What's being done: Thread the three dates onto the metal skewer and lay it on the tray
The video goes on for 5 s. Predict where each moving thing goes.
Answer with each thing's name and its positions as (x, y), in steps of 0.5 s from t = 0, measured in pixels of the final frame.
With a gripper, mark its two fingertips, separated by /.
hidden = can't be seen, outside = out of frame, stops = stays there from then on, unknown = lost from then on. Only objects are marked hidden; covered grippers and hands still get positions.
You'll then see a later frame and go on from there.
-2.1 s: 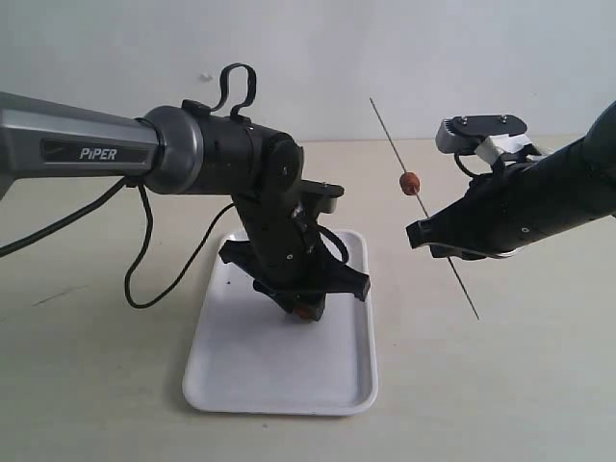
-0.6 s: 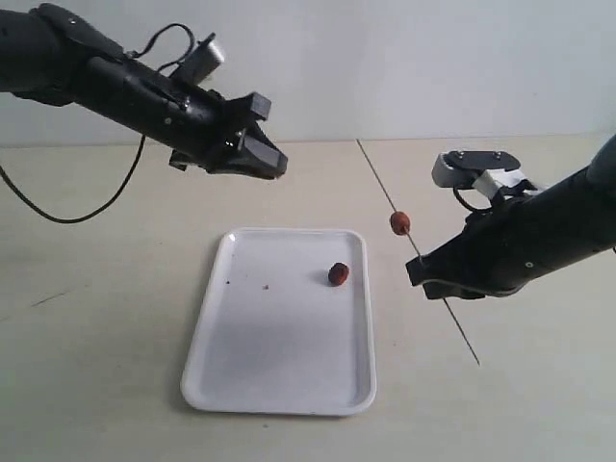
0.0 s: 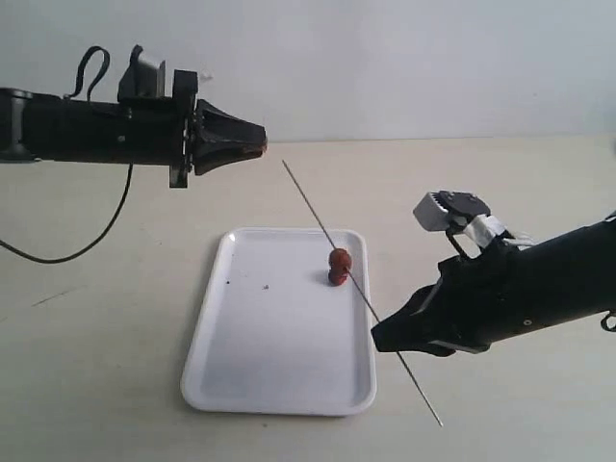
thin metal skewer: (363, 293) (356, 298) (348, 304) (341, 308) (338, 309) (338, 312) (336, 308) (331, 291) (319, 254) (288, 206) (274, 202)
red date: (340, 261) (333, 266) (327, 272) (320, 275) (317, 275) (317, 278) (316, 273) (313, 258) (302, 224) (274, 182) (264, 181)
red date: (257, 145) (255, 150) (252, 156) (250, 160) (250, 158) (253, 159) (260, 162) (265, 163) (267, 161) (266, 161) (264, 165)
robot's left gripper: (266, 150)/(270, 139) (267, 165)/(270, 154) (260, 162)/(262, 150) (260, 162)/(262, 150) (259, 164)/(262, 148) (259, 165)/(262, 147) (273, 169)/(277, 152) (274, 168)/(277, 151) (276, 168)/(280, 151) (276, 168)/(280, 152) (277, 173)/(281, 157)
robot's right gripper: (373, 339)/(374, 339) (364, 338)/(365, 338) (358, 347)/(359, 347) (348, 355)/(349, 354) (345, 351)/(346, 351) (342, 357)/(343, 356) (341, 354)/(342, 354) (339, 341)/(340, 341) (326, 292)/(327, 292) (285, 242)/(286, 242) (275, 246)/(277, 246)

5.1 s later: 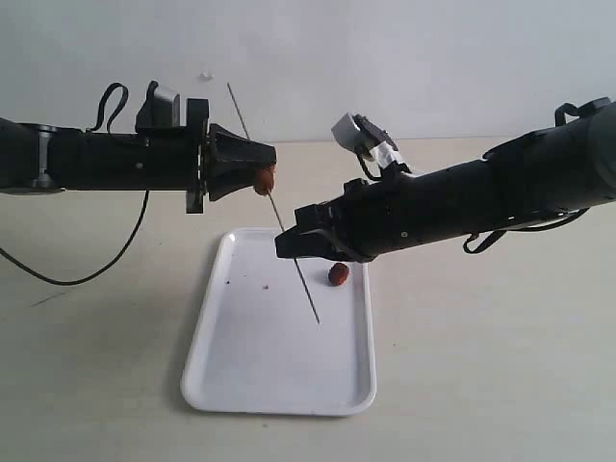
thin metal skewer: (273, 202) (286, 208) (348, 196) (393, 195) (419, 201) (432, 201) stops
red date: (264, 182) (277, 191) (337, 179) (381, 178) (406, 184) (419, 184) stops
red date: (264, 167) (273, 174) (331, 162) (373, 162) (398, 168) (410, 169) stops
robot's left gripper: (276, 175)/(281, 157) (268, 184)/(278, 148) (258, 199)/(272, 182) (291, 248)/(323, 245) (279, 226)/(283, 271) (334, 231)/(315, 281) (354, 231)/(338, 281) (345, 251)/(323, 296) (359, 256)/(337, 298) (355, 259)/(332, 300) (349, 265)/(333, 295)
robot's right gripper: (275, 246)/(276, 246) (287, 259)/(289, 259) (358, 227)/(359, 227) (398, 232)/(399, 231) (430, 240)/(431, 239) (440, 238)/(441, 238) stops

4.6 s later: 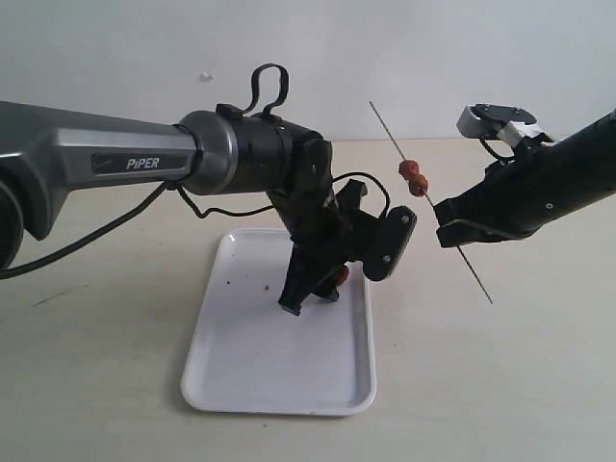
thin metal skewer: (431, 202) (431, 202) (431, 202) (431, 202) (431, 202) (428, 212) (431, 266) (410, 269) (389, 273) (379, 256) (379, 251)
red date: (418, 186) (418, 186) (418, 186) (418, 186) (418, 186) (415, 193) (415, 244) (394, 247) (374, 250) (366, 235) (366, 227)
red date: (409, 169) (409, 169) (409, 169) (409, 169) (409, 169) (405, 178) (405, 229) (385, 229) (364, 230) (357, 214) (358, 207)
dark red date: (338, 274) (337, 275) (336, 275) (336, 275) hidden hidden hidden hidden (323, 112) (312, 108) (321, 111)
robot's left gripper: (354, 259)/(332, 300) (349, 265)/(333, 295) (348, 265)/(334, 295) (347, 268)/(336, 290) (347, 256)/(340, 279) (321, 233)/(326, 255) (308, 187)/(323, 189) (325, 131)/(336, 117) (326, 122)/(333, 103) (307, 112)/(313, 92) (320, 118)/(326, 98)
robot's right gripper: (440, 239)/(441, 239) (439, 239)/(440, 239) (439, 239)/(440, 239) (439, 239)/(440, 239) (439, 239)/(440, 239) (437, 249)/(438, 249) (437, 301)/(438, 301) (401, 336)/(402, 336) (390, 317)/(391, 316) (382, 302)/(383, 301) (382, 295)/(382, 295)

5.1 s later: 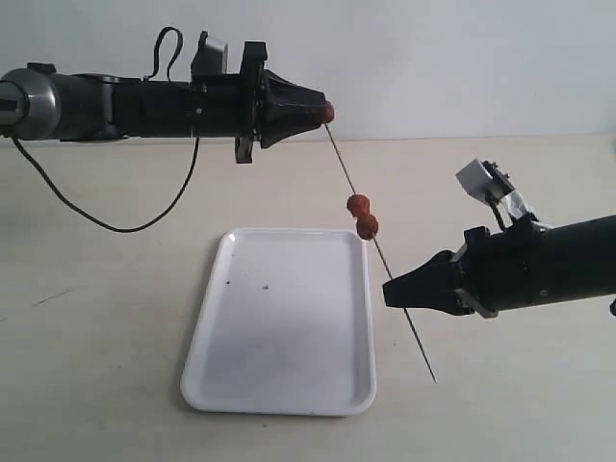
thin metal skewer: (379, 250) (380, 226) (380, 202) (381, 197) (381, 196) (373, 214) (353, 251) (323, 263) (319, 289) (305, 306) (306, 321)
red date: (367, 226) (370, 205) (372, 183) (373, 180) (376, 184) (367, 203) (347, 237) (320, 246) (320, 271) (306, 284) (307, 299)
red date: (358, 206) (362, 184) (367, 162) (368, 161) (370, 166) (361, 184) (341, 220) (317, 231) (320, 257) (307, 271) (307, 286)
dark red date: (324, 113) (344, 126) (363, 139) (363, 141) (362, 146) (354, 168) (335, 204) (315, 215) (322, 243) (309, 257) (310, 272)
robot's left gripper: (324, 119)/(330, 99) (348, 128)/(355, 109) (360, 144)/(369, 127) (358, 153)/(373, 129) (330, 145)/(342, 121) (315, 175)/(316, 174) (280, 152)/(280, 152) (217, 94)/(218, 95) (133, 43)/(134, 43) (128, 38)/(128, 38) (128, 40)/(129, 41)
robot's right gripper: (382, 294)/(383, 294) (380, 266)/(381, 266) (378, 248)/(379, 248) (379, 243)/(380, 243) (383, 244)/(384, 244) (383, 249)/(384, 249) (360, 296)/(361, 296) (307, 288)/(309, 289) (306, 324)/(307, 324) (295, 336)/(297, 337) (293, 351)/(294, 352)

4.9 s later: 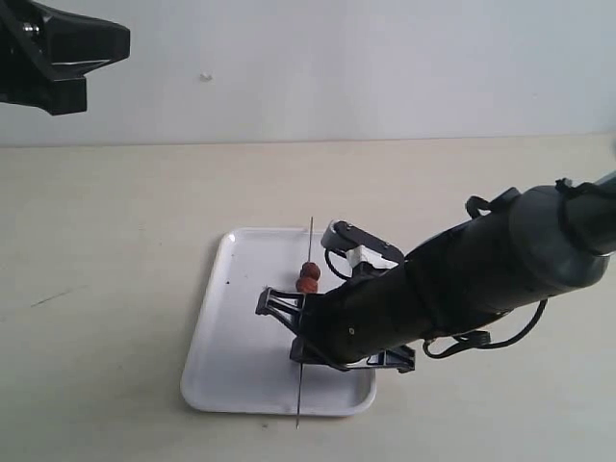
thin metal skewer: (304, 322) (312, 317) (321, 317) stops
red date: (306, 299) (310, 298) (321, 300) stops
robot's left gripper: (128, 40)/(129, 40) (129, 45)/(129, 45) (65, 34)/(66, 34) outside outside outside stops
robot's right gripper: (293, 351)/(294, 352) (279, 340)/(310, 352) (285, 315)/(325, 326) (310, 248)/(343, 248) (438, 111)/(439, 110) outside outside outside outside outside outside

